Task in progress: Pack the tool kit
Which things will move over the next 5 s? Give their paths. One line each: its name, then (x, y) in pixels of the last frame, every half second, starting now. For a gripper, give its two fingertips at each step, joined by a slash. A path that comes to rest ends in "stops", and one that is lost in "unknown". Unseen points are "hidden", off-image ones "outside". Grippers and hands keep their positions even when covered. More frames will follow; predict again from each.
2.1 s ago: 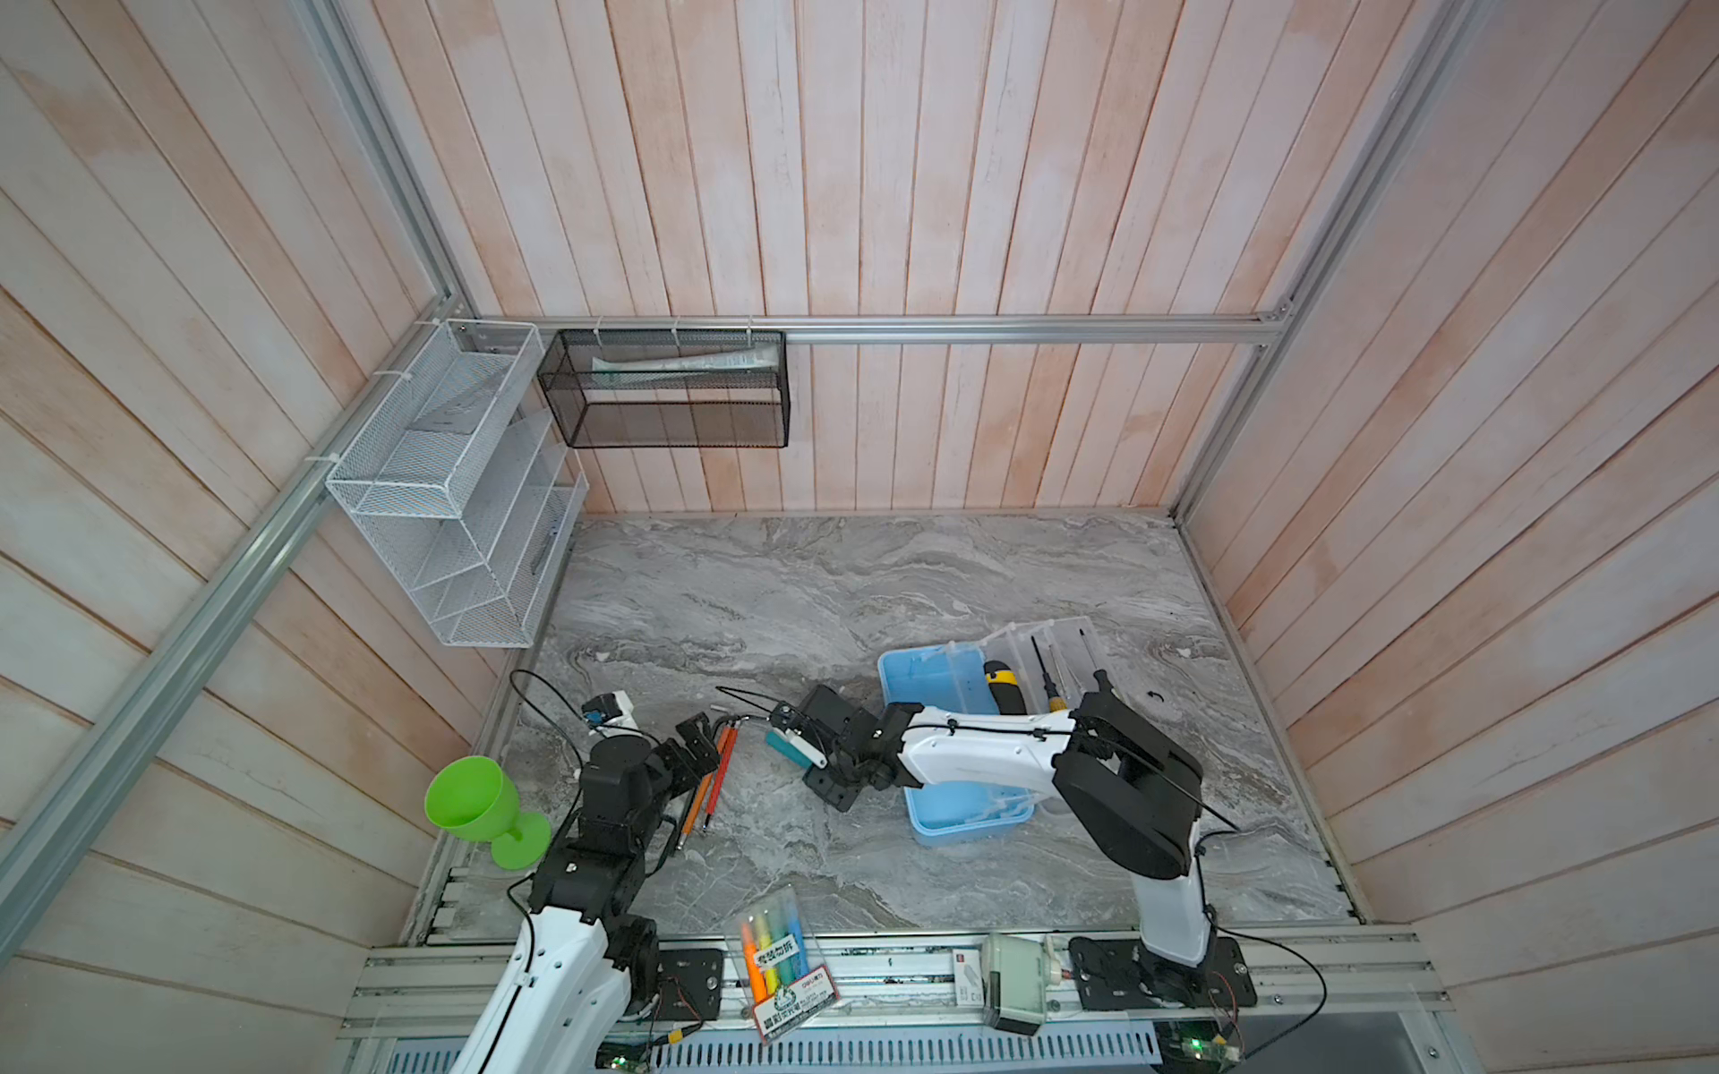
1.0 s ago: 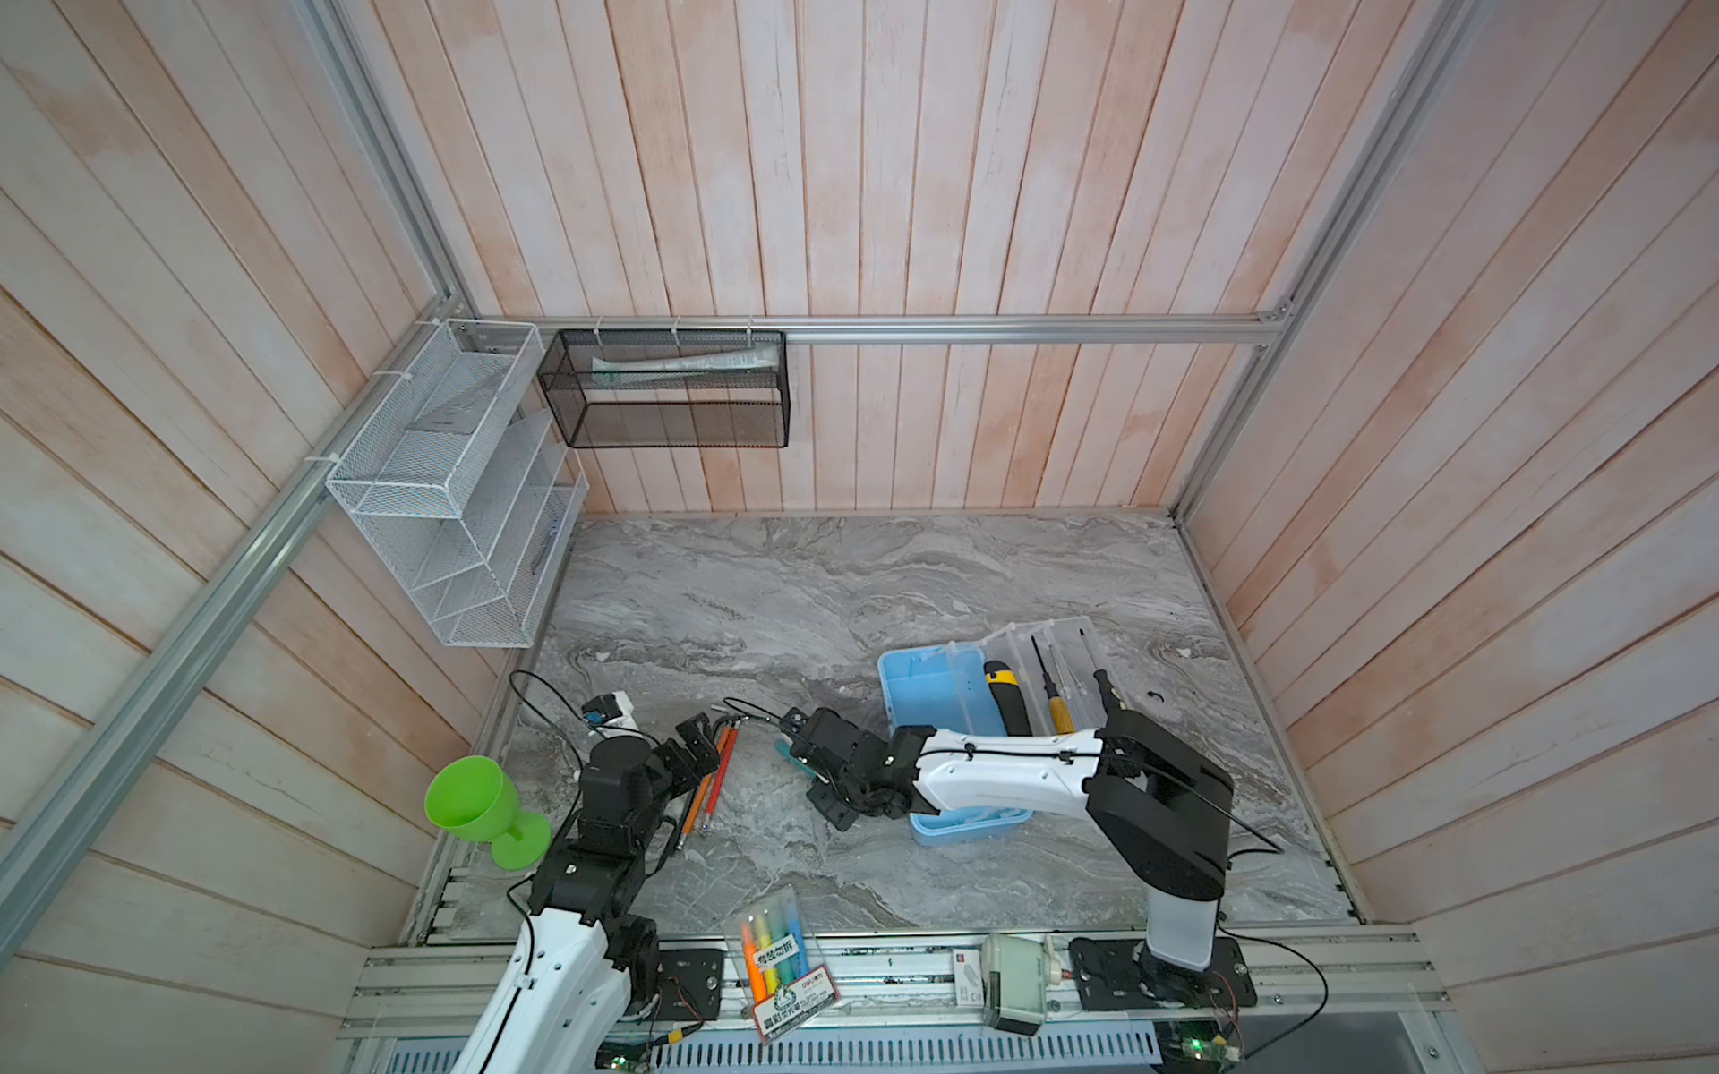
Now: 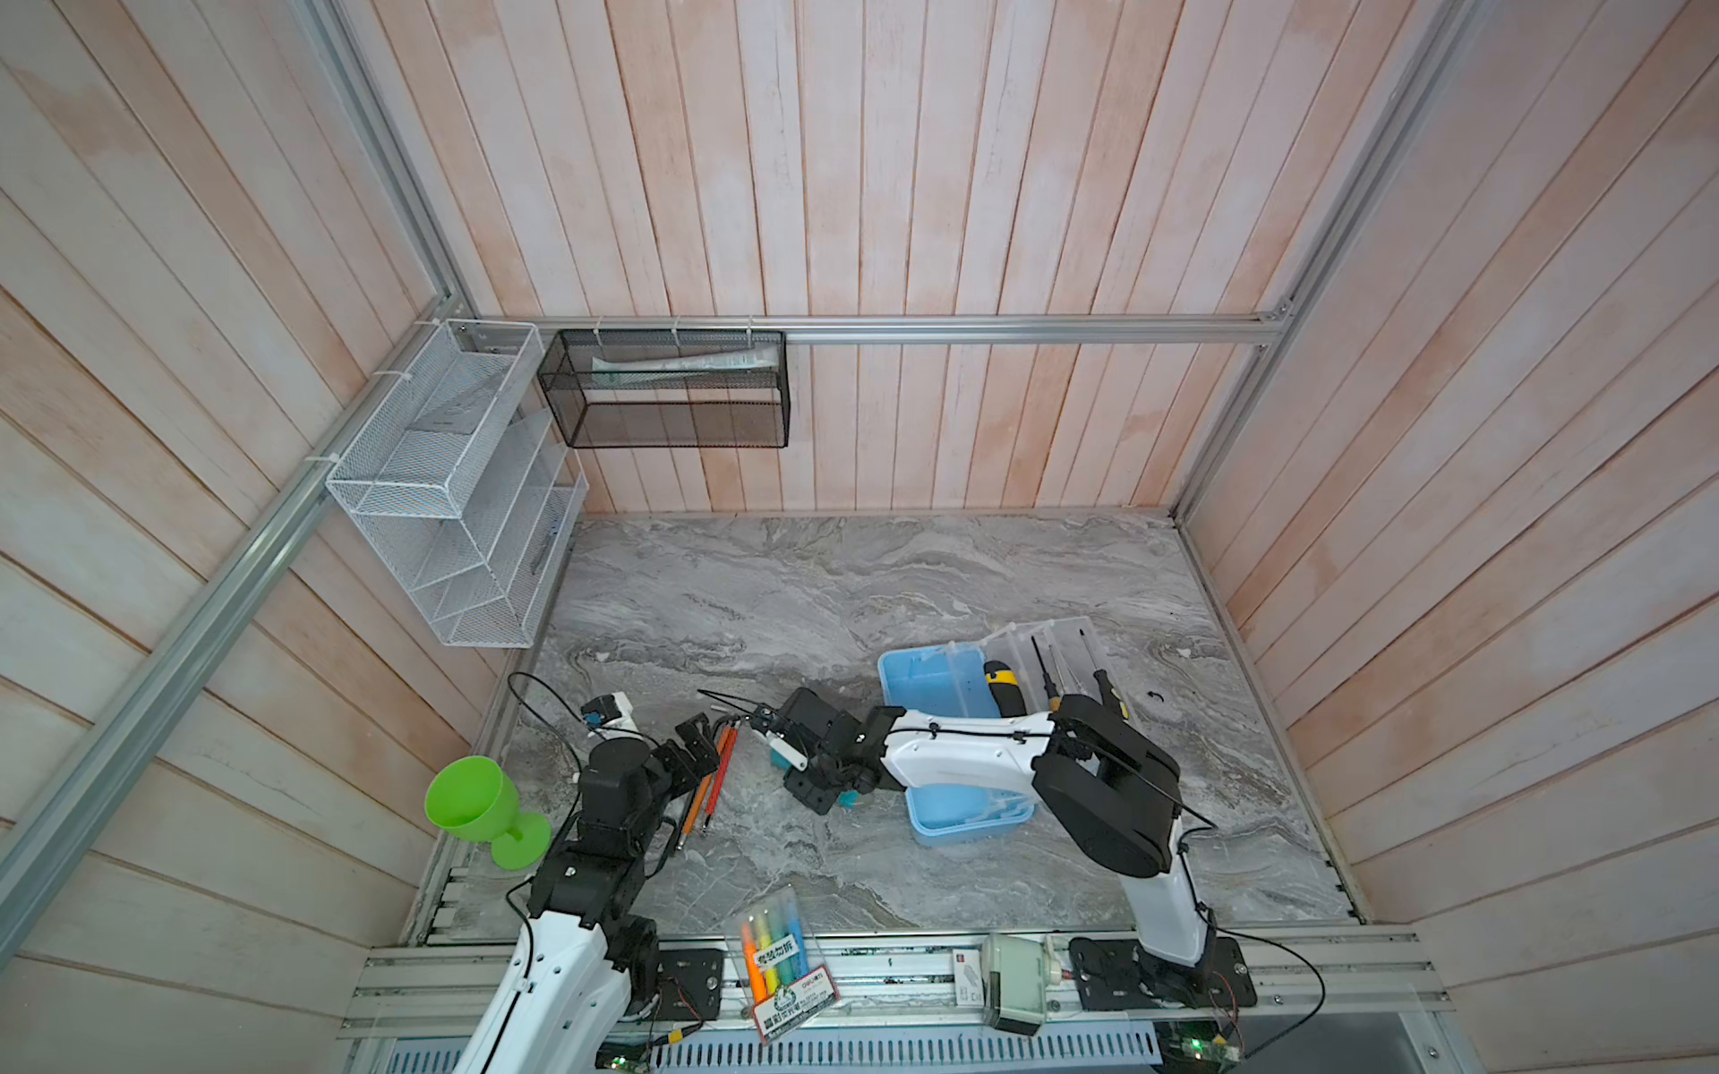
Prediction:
right gripper: (787, 784)/(819, 814) (782, 784)/(814, 814) (822, 779)/(851, 811) (822, 786)/(858, 813) (825, 797)/(864, 819) (826, 802)/(864, 825) (825, 805)/(862, 830) (820, 805)/(856, 833) (817, 803)/(849, 835) (864, 752)/(894, 788) (953, 711)/(971, 754)

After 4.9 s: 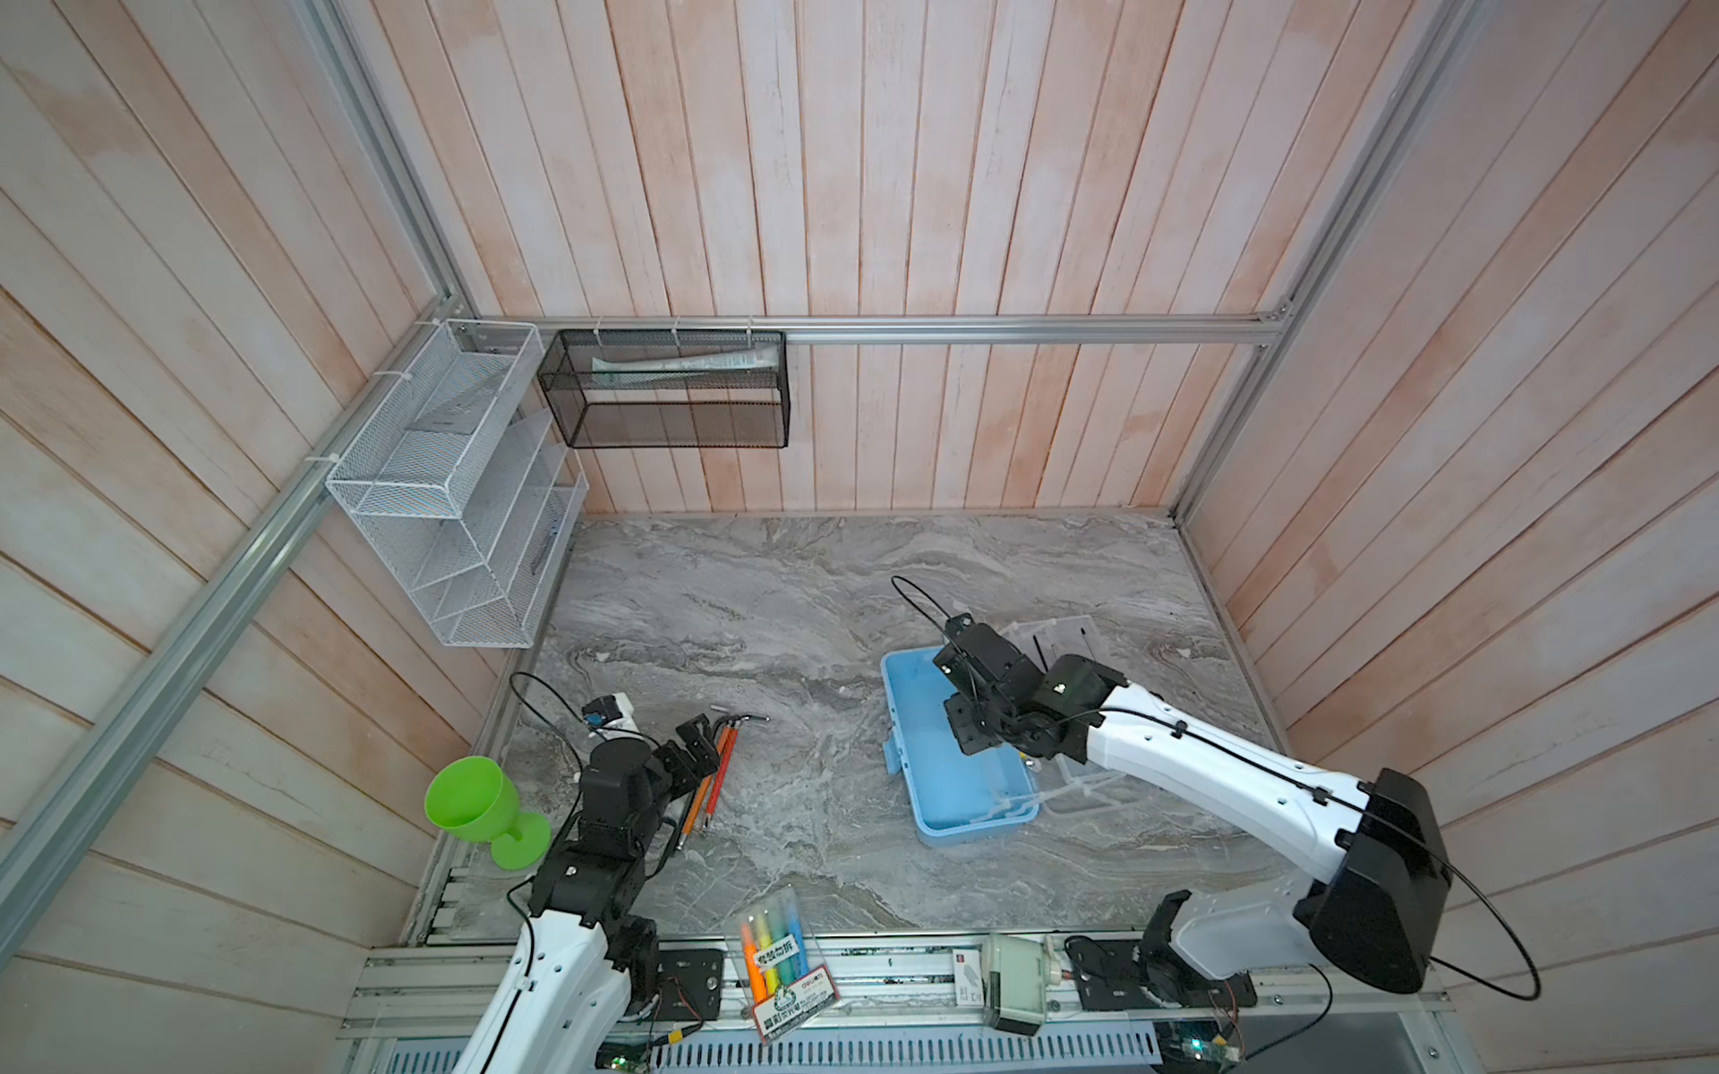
red hex key: (720, 773) (720, 773) (720, 773) (720, 773) hidden hidden (752, 768) stops
orange hex key: (701, 792) (701, 792) (701, 792) (706, 790) hidden hidden (741, 773) stops
black hex key: (685, 803) (685, 803) (689, 798) hidden hidden hidden (736, 779) stops
left gripper: (680, 728)/(706, 714) (680, 728)/(706, 714) (700, 716)/(727, 719) (722, 737)/(747, 756) (742, 753)/(764, 779) (731, 744)/(755, 768) (688, 714)/(714, 733) (674, 736)/(704, 760) stops
right gripper: (948, 709)/(967, 752) (972, 720)/(988, 763) (968, 702)/(984, 747) (903, 726)/(937, 774) (894, 732)/(935, 783) (862, 749)/(902, 795) (803, 776)/(838, 814) (752, 754)/(779, 789) (738, 744)/(765, 778) stops

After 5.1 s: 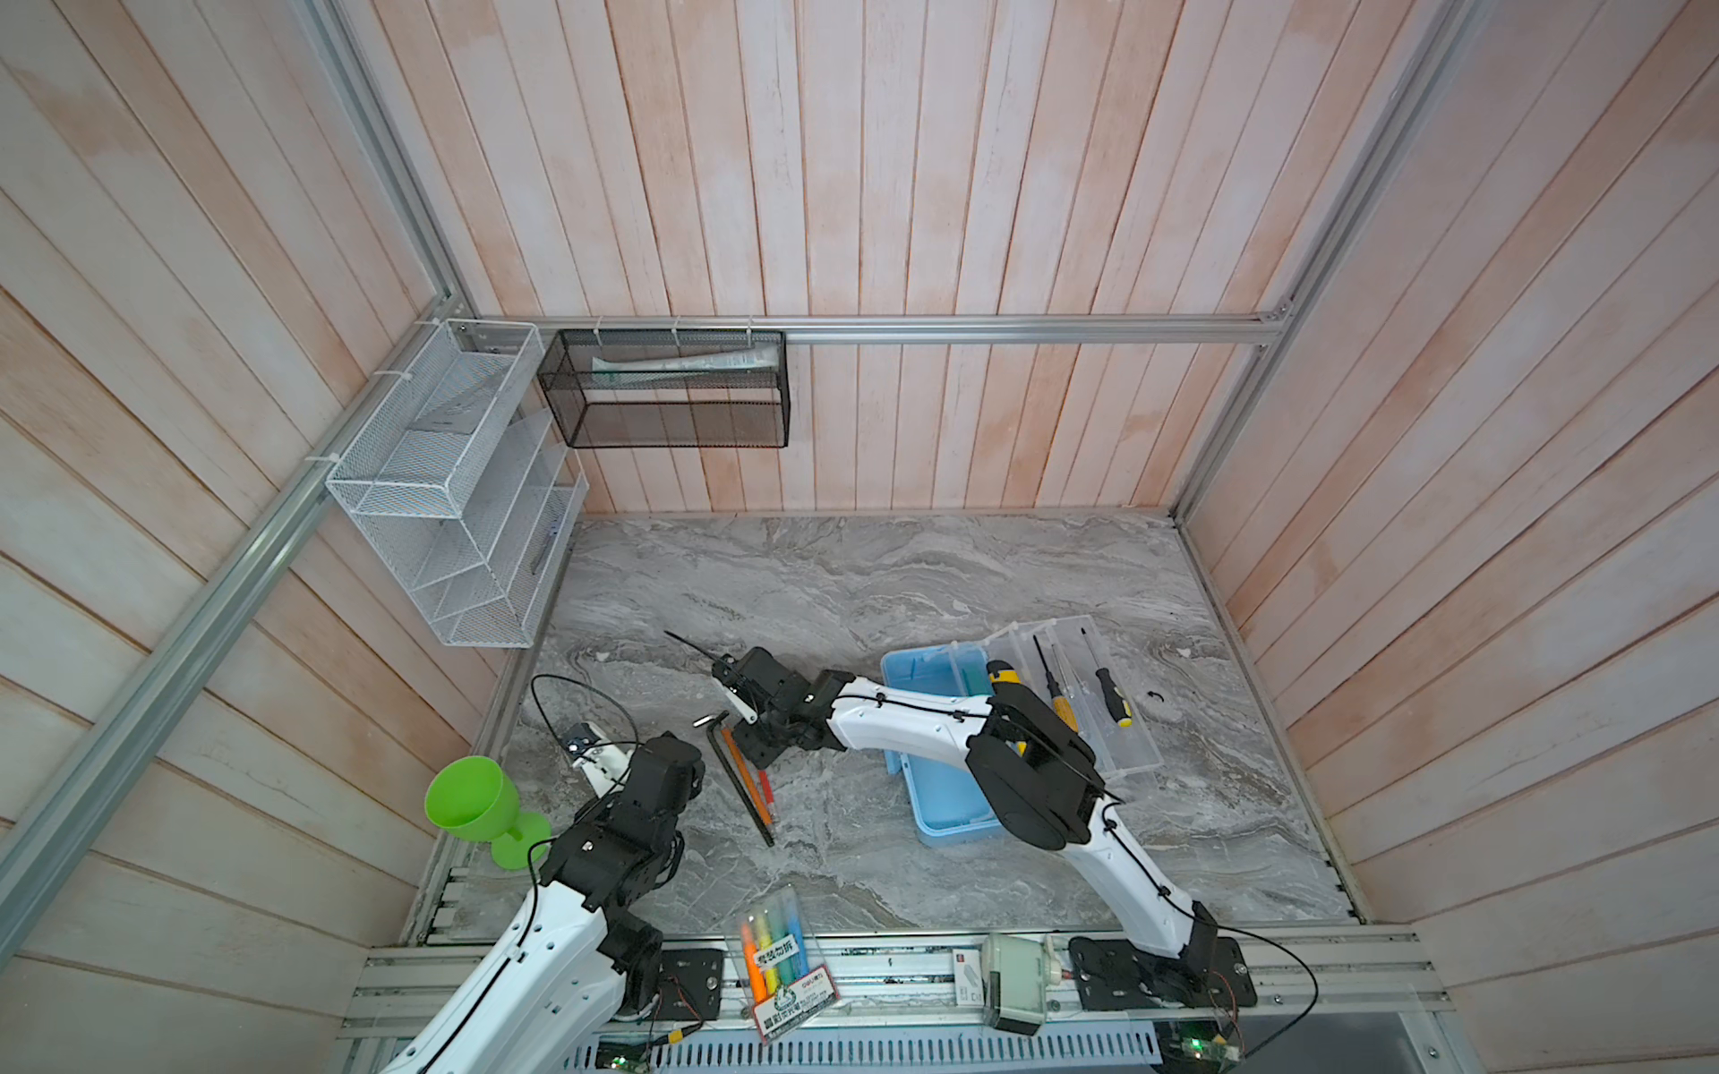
red hex key: (755, 763) (760, 763) (784, 757) (814, 752) (819, 728) (884, 714) (897, 728) (911, 741) (924, 754) stops
right gripper: (736, 736)/(763, 768) (744, 752)/(763, 779) (749, 744)/(765, 771) (774, 736)/(790, 765) (782, 714)/(798, 746) (849, 698)/(862, 733) (863, 711)/(877, 743) (877, 723)/(891, 753) (892, 736)/(905, 763) (884, 725)/(902, 757) (825, 714)/(846, 755)

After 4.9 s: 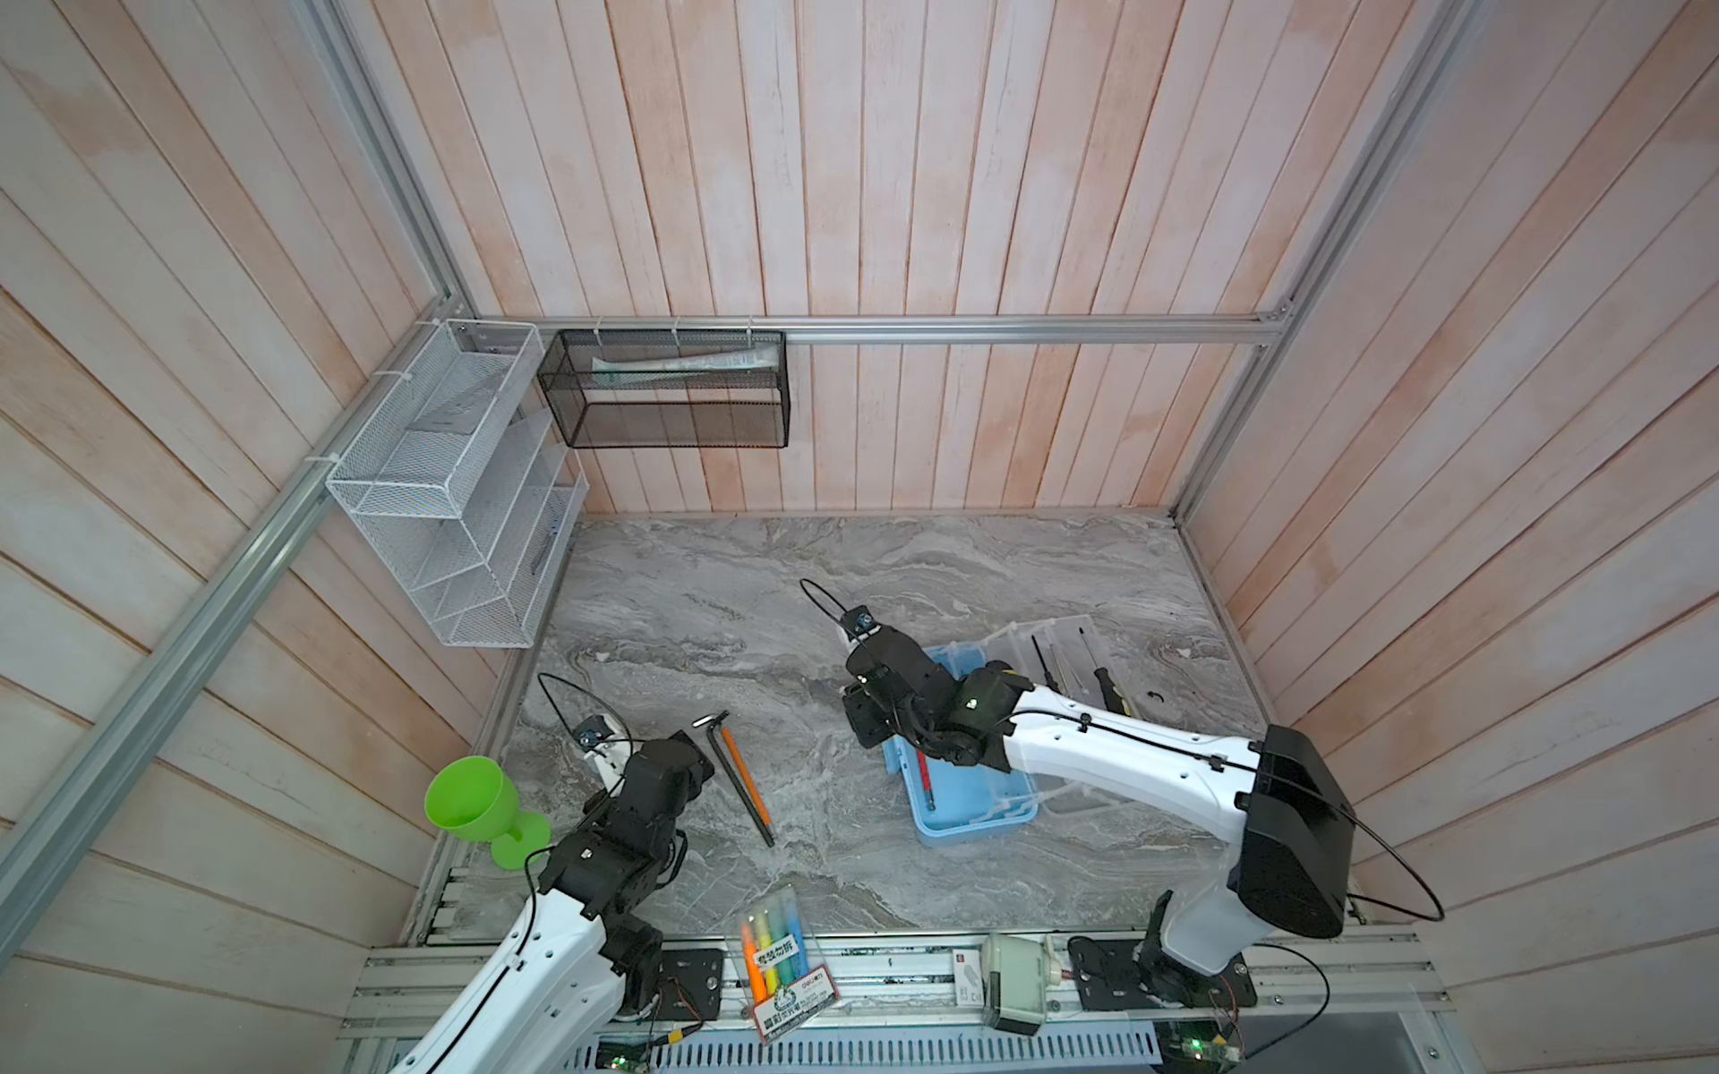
orange hex key: (741, 773) (741, 773) (741, 773) (742, 773) (750, 773) (773, 769) (802, 757) (821, 751) (828, 741) (869, 727) (941, 748)
right gripper: (846, 703)/(868, 746) (766, 742)/(789, 778) (723, 751)/(748, 783) (721, 744)/(746, 775) (727, 746)/(748, 775) (743, 749)/(762, 776) (764, 740)/(783, 767) (781, 734)/(799, 762) (786, 723)/(802, 754) (830, 698)/(844, 732) (903, 714)/(916, 744)

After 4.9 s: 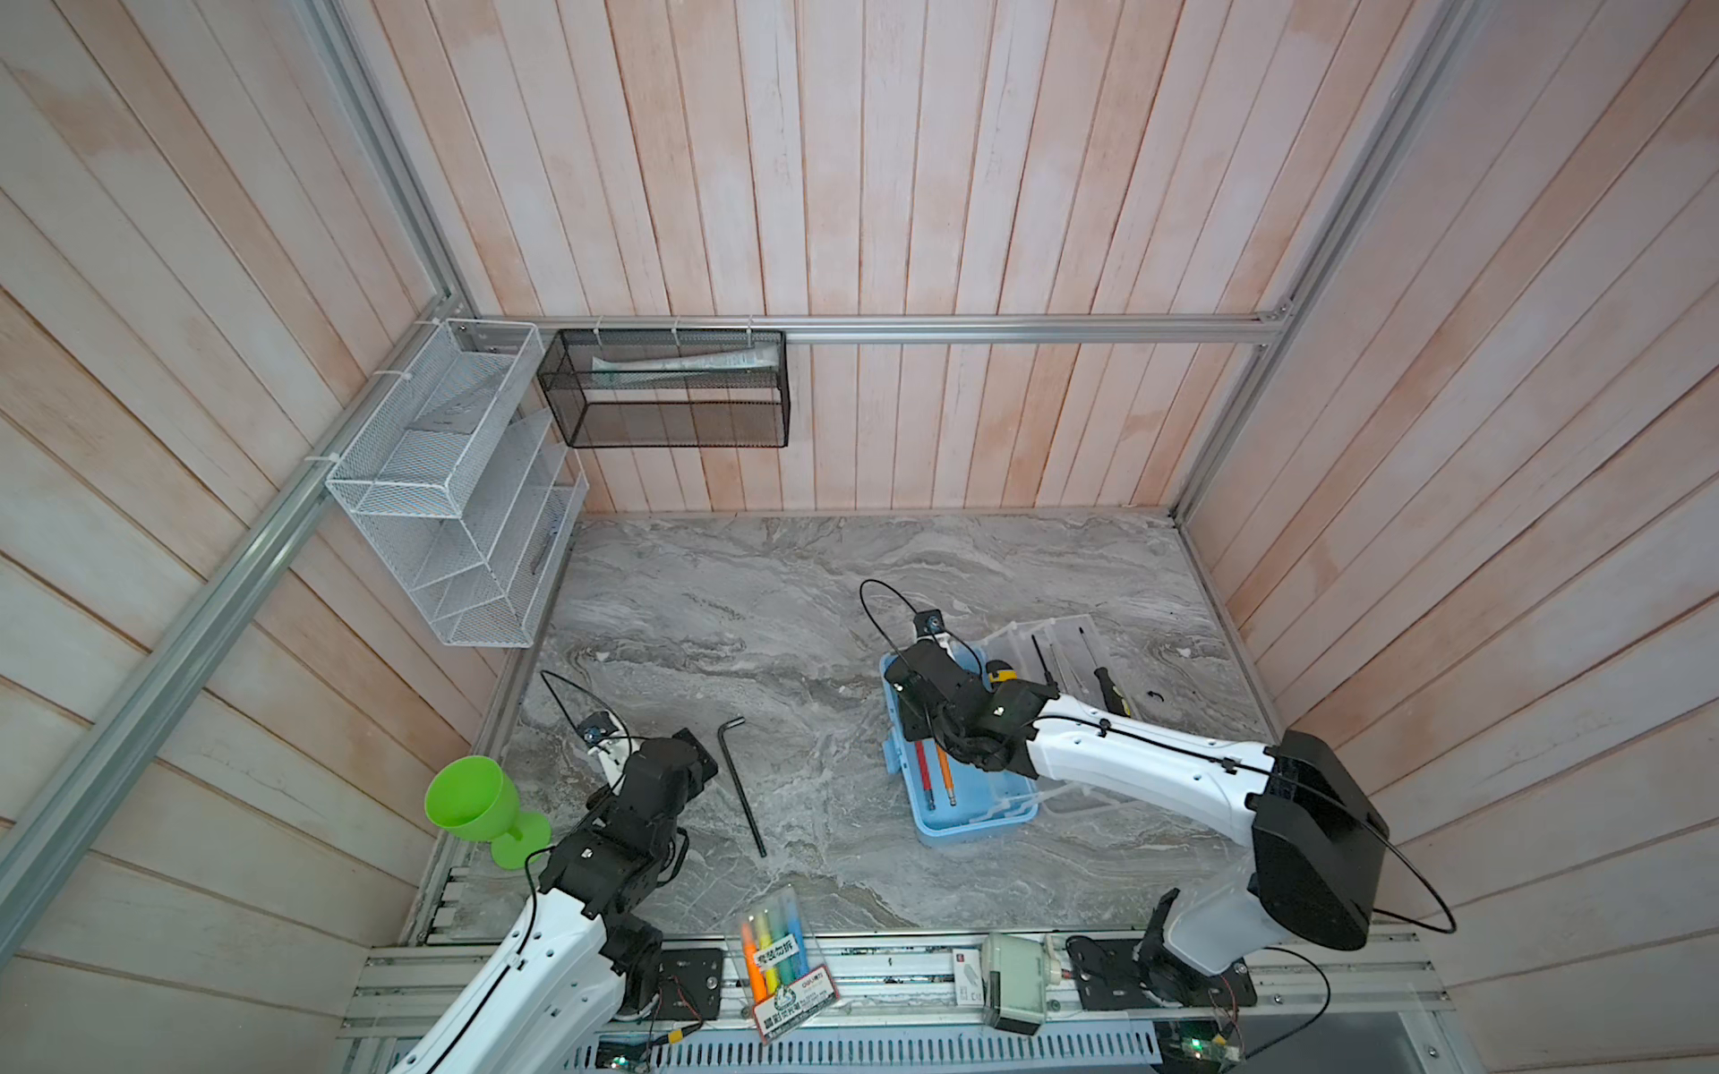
black hex key: (739, 784) (739, 784) (739, 784) (739, 784) (739, 784) (739, 784) (739, 784) (739, 784) (750, 780) (766, 774) (802, 754)
right gripper: (902, 712)/(916, 741) (905, 733)/(919, 760) (905, 733)/(919, 760) (899, 727)/(917, 756) (850, 715)/(866, 754) (783, 728)/(800, 772) (751, 753)/(771, 791) (719, 778)/(742, 811) (722, 781)/(745, 811) (735, 779)/(755, 808) (768, 758)/(786, 786)

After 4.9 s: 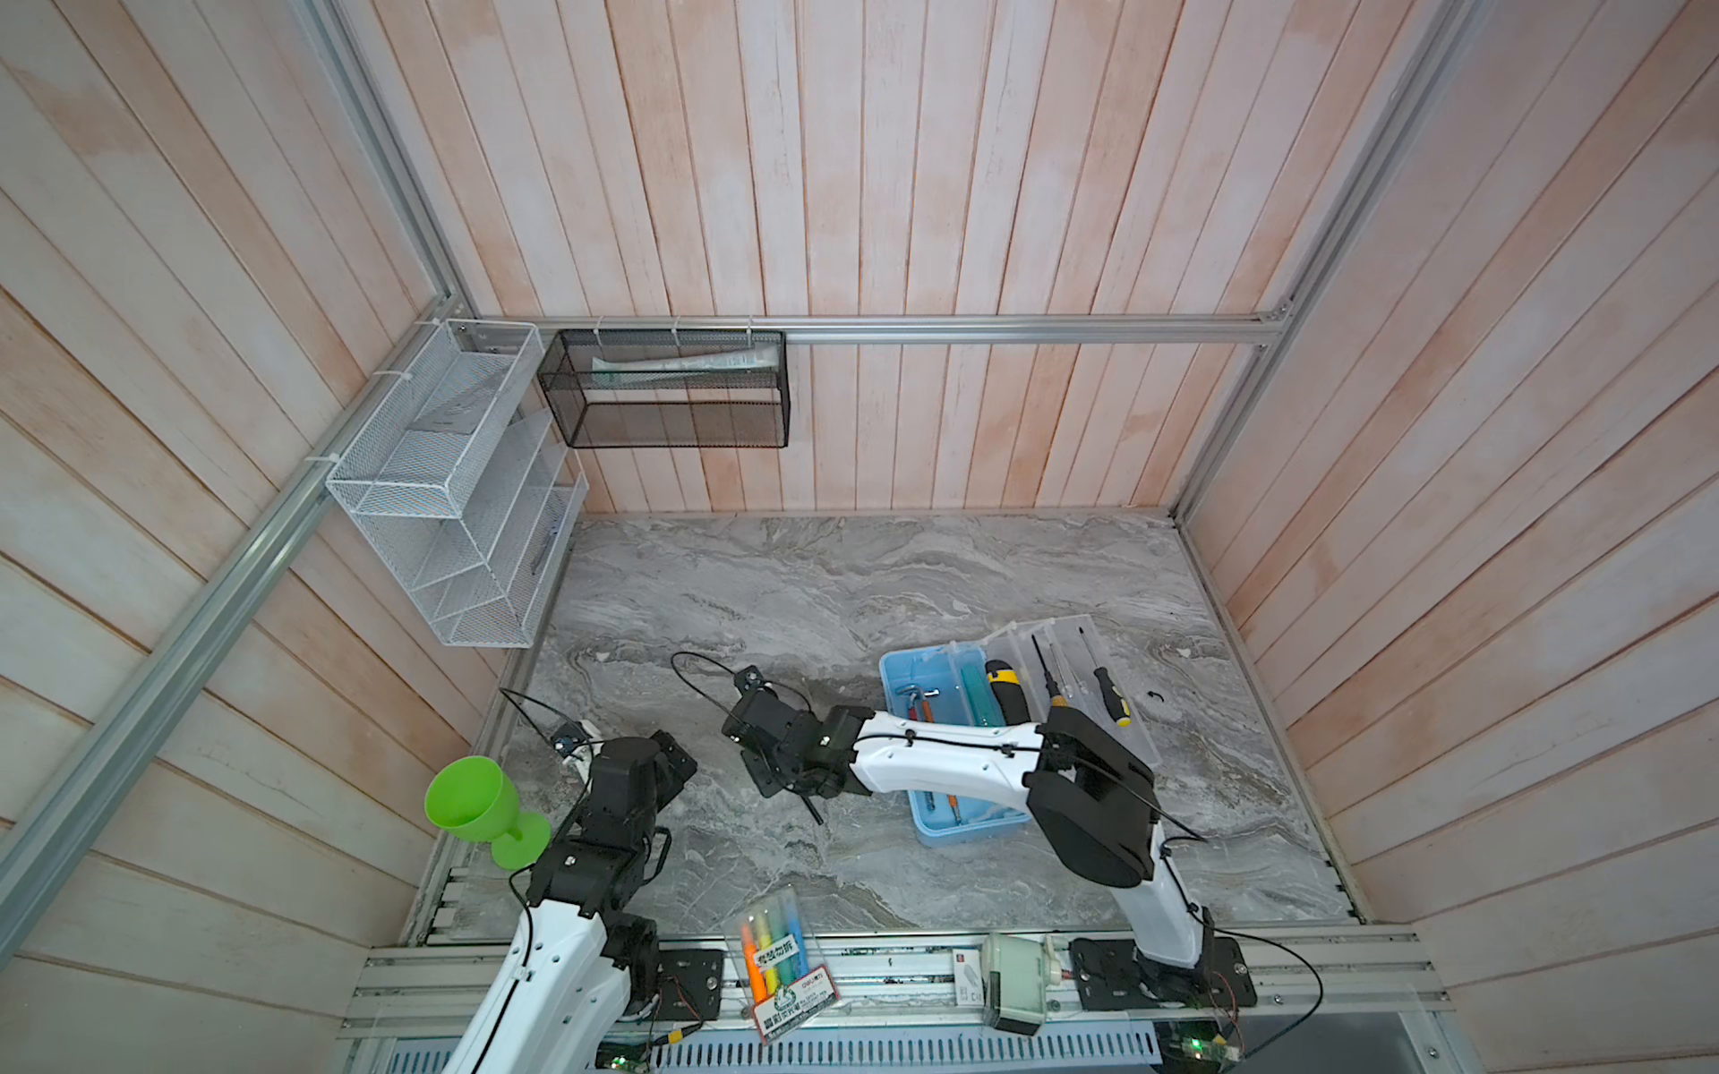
teal utility knife: (986, 712) (986, 712) (986, 712) (986, 712) (986, 712) (986, 712) (986, 712) (984, 712) (944, 718) (909, 724) (902, 725)
red hex key: (921, 754) (921, 754) (921, 754) (921, 754) (921, 754) (921, 754) (921, 754) (918, 753) (877, 757) (843, 763) (838, 765)
orange hex key: (943, 757) (943, 757) (943, 757) (943, 757) (943, 757) (943, 757) (943, 757) (943, 755) (902, 758) (868, 763) (862, 765)
black hex key: (784, 763) (873, 720) (940, 754) (933, 752) (930, 746) (929, 741) (929, 741) (926, 739) (887, 745) (853, 751) (846, 752)
blue toolbox with clear lid: (1015, 728) (1015, 728) (1015, 728) (1015, 728) (1015, 728) (1015, 728) (1015, 728) (1014, 728) (974, 732) (939, 737) (932, 738)
left gripper: (661, 733)/(693, 763) (669, 730)/(698, 763) (677, 733)/(706, 765) (681, 733)/(711, 765) (710, 728)/(735, 765) (803, 728)/(817, 773) (895, 714)/(906, 760) (901, 703)/(911, 748) (851, 705)/(863, 749) (793, 691)/(808, 736) (762, 700)/(775, 744)
right gripper: (749, 768)/(768, 795) (843, 720)/(859, 752) (902, 736)/(916, 763) (898, 736)/(911, 765) (900, 728)/(914, 759) (945, 682)/(951, 725) (1026, 678)/(1034, 741) (1051, 669)/(1059, 737) (1069, 655)/(1080, 712) (1084, 657)/(1097, 703) (1080, 686)/(1093, 717)

